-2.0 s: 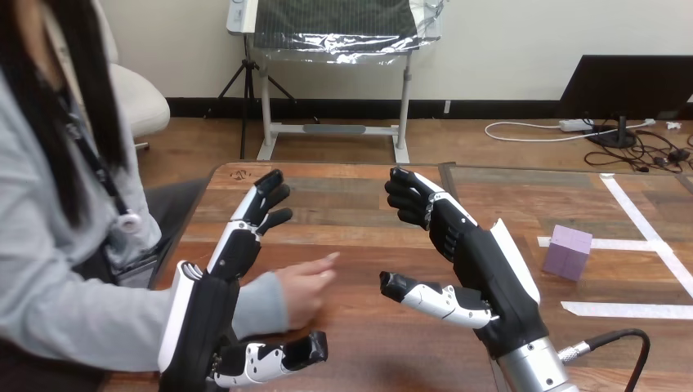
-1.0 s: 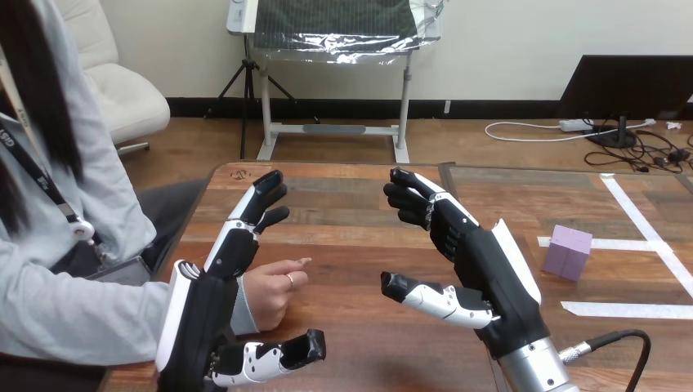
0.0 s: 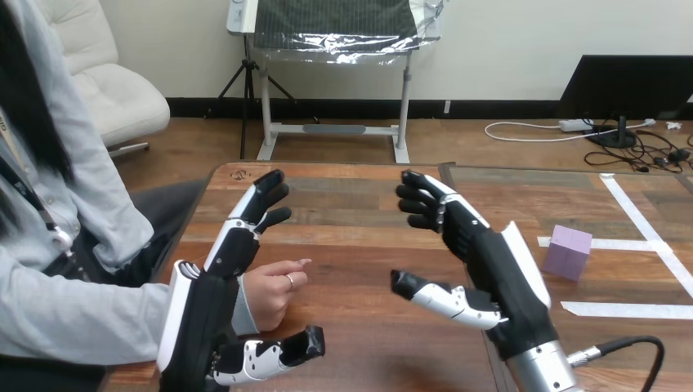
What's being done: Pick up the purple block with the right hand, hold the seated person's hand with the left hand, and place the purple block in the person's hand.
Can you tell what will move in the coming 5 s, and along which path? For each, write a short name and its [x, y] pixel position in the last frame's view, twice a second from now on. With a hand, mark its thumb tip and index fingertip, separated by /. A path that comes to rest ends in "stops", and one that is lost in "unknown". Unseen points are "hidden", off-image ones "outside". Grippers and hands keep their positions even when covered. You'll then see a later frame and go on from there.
left robot hand: [319, 339]/[279, 174] [320, 340]/[278, 174] [319, 338]/[274, 174] [317, 337]/[271, 172] [313, 335]/[267, 171] [314, 335]/[269, 172] [313, 335]/[270, 173] [313, 335]/[270, 173] [312, 336]/[264, 171] [310, 337]/[258, 169] [310, 339]/[255, 168]
right robot hand: [393, 279]/[405, 175] [413, 262]/[428, 165] [440, 223]/[458, 134] [465, 178]/[491, 92] [480, 158]/[513, 71] [492, 154]/[529, 74] [501, 171]/[535, 104] [509, 191]/[540, 136] [517, 211]/[548, 158] [526, 231]/[556, 179] [534, 247]/[563, 197]

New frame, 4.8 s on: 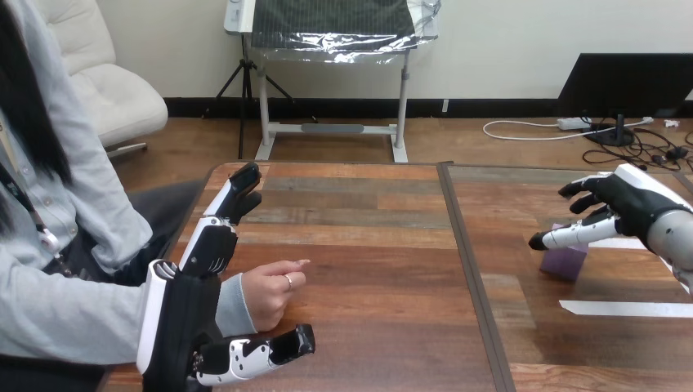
purple block: [567, 252] [567, 252] [567, 252] [567, 252] [567, 252] [567, 252] [561, 252] [540, 253] [521, 254] [508, 257] [507, 260]
left robot hand: [310, 338]/[254, 168] [310, 341]/[257, 169] [309, 345]/[257, 171] [307, 350]/[256, 175] [304, 355]/[254, 178] [303, 358]/[254, 180] [305, 356]/[256, 182] [307, 354]/[258, 182] [308, 352]/[260, 181] [310, 349]/[262, 179] [311, 343]/[262, 172]
right robot hand: [532, 243]/[561, 192] [536, 253]/[567, 205] [539, 260]/[570, 214] [538, 261]/[569, 215] [538, 262]/[568, 217] [537, 263]/[567, 218] [535, 264]/[561, 218] [521, 269]/[539, 217] [509, 275]/[518, 218] [503, 283]/[502, 221] [508, 290]/[501, 226]

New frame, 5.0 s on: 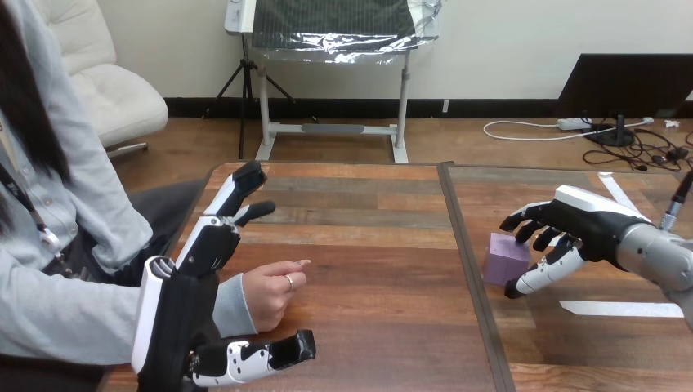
purple block: [507, 260] [507, 260] [507, 260] [507, 260] [507, 260] [507, 260] [507, 260] [507, 260] [507, 260] [503, 266] [500, 274]
left robot hand: [311, 343]/[262, 172] [312, 339]/[265, 167] [312, 339]/[267, 169] [313, 339]/[269, 170] [314, 339]/[270, 170] [315, 338]/[271, 170] [316, 338]/[272, 170] [318, 339]/[273, 170] [321, 344]/[278, 173] [323, 345]/[280, 176] [325, 350]/[281, 180]
right robot hand: [508, 290]/[501, 226] [509, 285]/[501, 219] [512, 260]/[504, 188] [513, 247]/[506, 175] [514, 236]/[510, 163] [520, 233]/[522, 162] [521, 239]/[531, 175] [511, 253]/[527, 197] [496, 271]/[517, 214] [489, 279]/[513, 218] [486, 288]/[512, 226]

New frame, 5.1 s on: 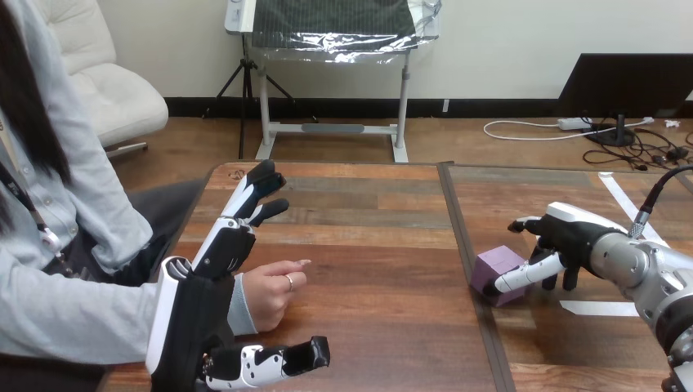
purple block: [499, 275] [501, 272] [504, 269] [505, 264] stops
left robot hand: [325, 351]/[281, 181] [324, 355]/[280, 186] [324, 360]/[279, 192] [324, 360]/[279, 192] [324, 360]/[281, 193] stops
right robot hand: [485, 290]/[511, 227] [497, 293]/[512, 234] [509, 296]/[512, 240] [513, 281]/[521, 238] [516, 271]/[527, 235] [517, 267]/[530, 231] [519, 262]/[532, 226] [521, 257]/[535, 222] [514, 254]/[531, 217] [507, 267]/[519, 213] [502, 284]/[514, 215]

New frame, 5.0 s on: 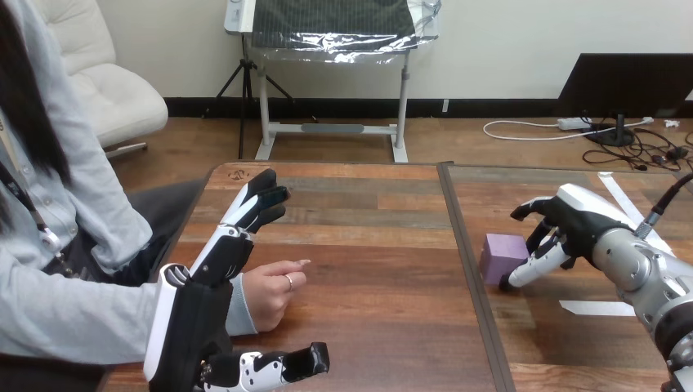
right robot hand: [502, 284]/[514, 215] [499, 293]/[509, 221] [496, 303]/[503, 226] [496, 308]/[501, 230] [502, 306]/[506, 232] [508, 304]/[511, 234] [509, 294]/[514, 234] [511, 284]/[517, 234] [512, 274]/[518, 232] [512, 266]/[519, 227] [510, 257]/[520, 219]

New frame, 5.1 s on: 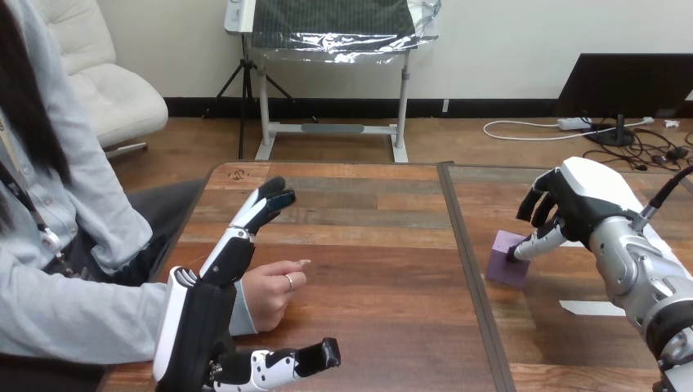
left robot hand: [336, 351]/[291, 196] [336, 346]/[287, 191] [337, 340]/[283, 186] [339, 341]/[288, 187] [340, 341]/[290, 188] [342, 342]/[293, 189] [344, 343]/[295, 190] [346, 343]/[297, 191] [350, 346]/[301, 194] stops
right robot hand: [510, 256]/[520, 218] [508, 253]/[519, 215] [506, 250]/[518, 212] [504, 259]/[514, 210] [505, 274]/[515, 211] [500, 282]/[510, 216] [495, 290]/[505, 221] [495, 299]/[501, 228] [501, 301]/[508, 238] [502, 300]/[509, 243] [499, 295]/[505, 239]

